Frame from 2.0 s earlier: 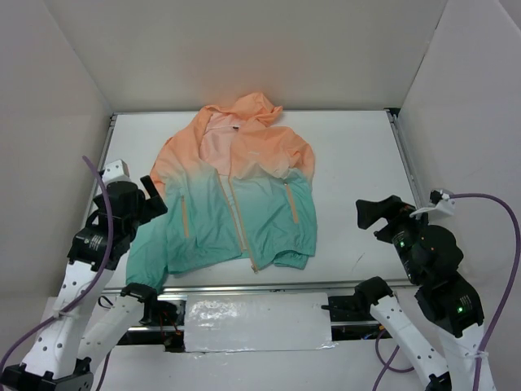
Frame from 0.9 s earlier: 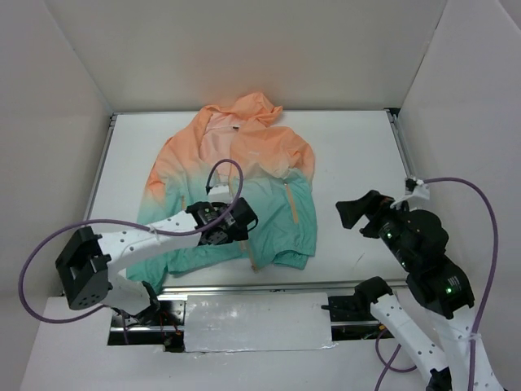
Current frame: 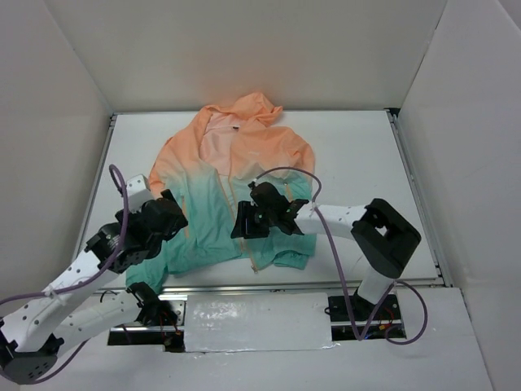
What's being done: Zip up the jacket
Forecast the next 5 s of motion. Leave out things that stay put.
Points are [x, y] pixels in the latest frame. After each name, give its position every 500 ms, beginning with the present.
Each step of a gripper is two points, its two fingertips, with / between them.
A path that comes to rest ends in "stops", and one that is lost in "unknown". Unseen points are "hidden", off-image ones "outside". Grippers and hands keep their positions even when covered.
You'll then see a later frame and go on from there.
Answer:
robot's left gripper: [149, 224]/[178, 212] [157, 222]/[186, 212] [159, 222]/[187, 212] [180, 229]/[208, 223] [210, 242]/[230, 237] [215, 246]/[225, 243] [213, 246]/[224, 243] [207, 246]/[219, 243] [208, 247]/[219, 244] [209, 258]/[218, 255] [210, 259]/[221, 256]
robot's right gripper: [232, 236]/[244, 236] [230, 241]/[240, 242] [235, 242]/[235, 242] [233, 236]/[233, 236] [226, 234]/[226, 234] [229, 234]/[229, 234] [226, 235]/[233, 235] [237, 248]/[237, 248] [226, 251]/[226, 251] [222, 251]/[222, 251] [219, 253]/[219, 253]

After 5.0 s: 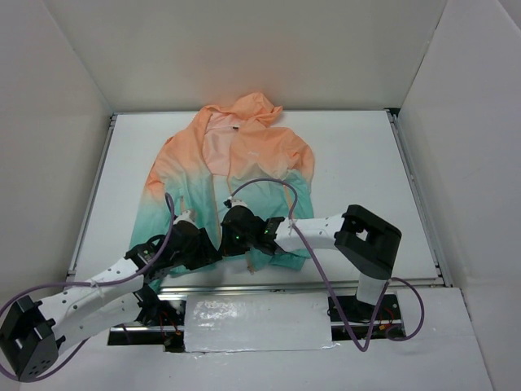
robot's left gripper: [210, 259]/[221, 256] [213, 260]/[218, 258] [213, 260]/[213, 260] [214, 253]/[214, 253] [210, 245]/[210, 245] [210, 245]/[210, 245] [210, 242]/[210, 242] [210, 245]/[210, 245] stops
robot's right gripper: [219, 253]/[219, 253] [219, 253]/[219, 253] [223, 251]/[223, 251] [221, 252]/[227, 252] [214, 253]/[224, 251] [218, 255]/[228, 254] [222, 243]/[232, 244] [219, 242]/[224, 243] [215, 238]/[218, 239] stops

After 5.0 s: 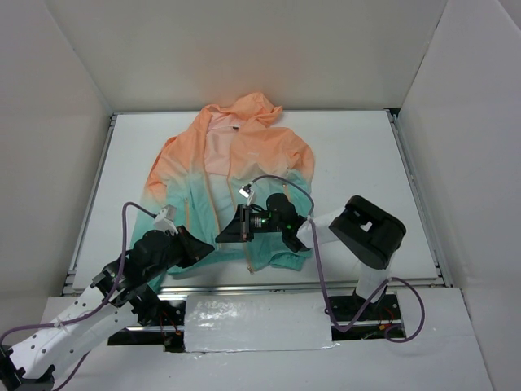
robot's right gripper: [216, 240]/[216, 240] [221, 243]/[221, 243] [222, 245]/[222, 245] [221, 243]/[221, 243] [221, 243]/[221, 243] [221, 243]/[221, 243] [229, 234]/[238, 234] [257, 258]/[264, 255] [257, 261]/[265, 258] [254, 263]/[263, 259] [254, 266]/[260, 263]

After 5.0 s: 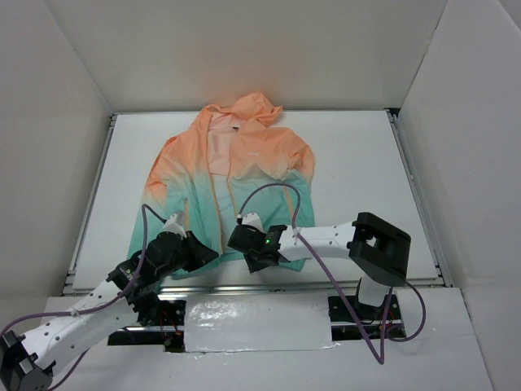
robot's left gripper: [216, 254]/[216, 253] [217, 253]/[217, 253] [227, 232]/[227, 232] [228, 225]/[228, 225] stops
robot's right gripper: [253, 266]/[261, 263] [253, 264]/[253, 264] [250, 245]/[250, 245] [245, 232]/[245, 232] [247, 229]/[247, 229] [246, 228]/[246, 228] [246, 227]/[246, 227] [246, 227]/[246, 227] [246, 225]/[246, 225] [245, 224]/[245, 224] [248, 227]/[248, 227]

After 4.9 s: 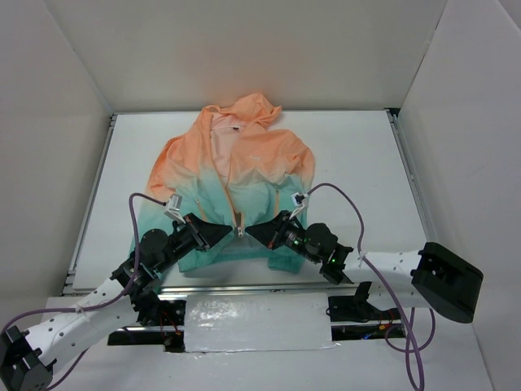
robot's left gripper: [230, 226]/[230, 226] [230, 226]/[231, 226] [231, 225]/[231, 225] [231, 224]/[232, 224] [231, 224]/[232, 224] [232, 224]/[232, 224] [232, 225]/[232, 224] [232, 224]/[232, 224] [232, 231]/[233, 231] [235, 242]/[235, 243] [236, 255]/[236, 255]
robot's right gripper: [247, 227]/[247, 227] [248, 227]/[248, 227] [247, 227]/[247, 227] [246, 226]/[246, 226] [246, 225]/[246, 225] [247, 223]/[247, 223] [245, 219]/[245, 219] [245, 215]/[245, 215] [244, 222]/[244, 222] [246, 233]/[246, 233] [250, 248]/[250, 248]

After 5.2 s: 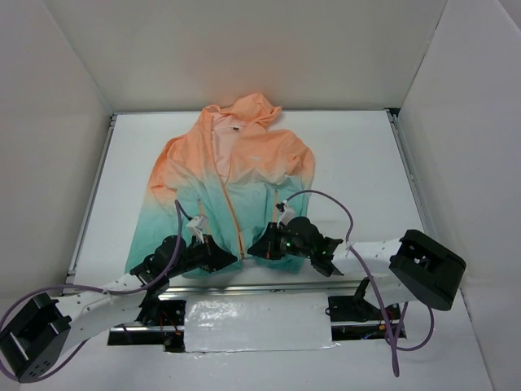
robot's right gripper: [249, 249]/[249, 249] [247, 251]/[250, 251] [244, 248]/[252, 248] [241, 274]/[249, 275] [238, 267]/[245, 270] [238, 265]/[242, 267] [240, 265]/[240, 265] [240, 263]/[240, 263] [237, 264]/[237, 264] [241, 265]/[241, 265] [242, 265]/[242, 265]

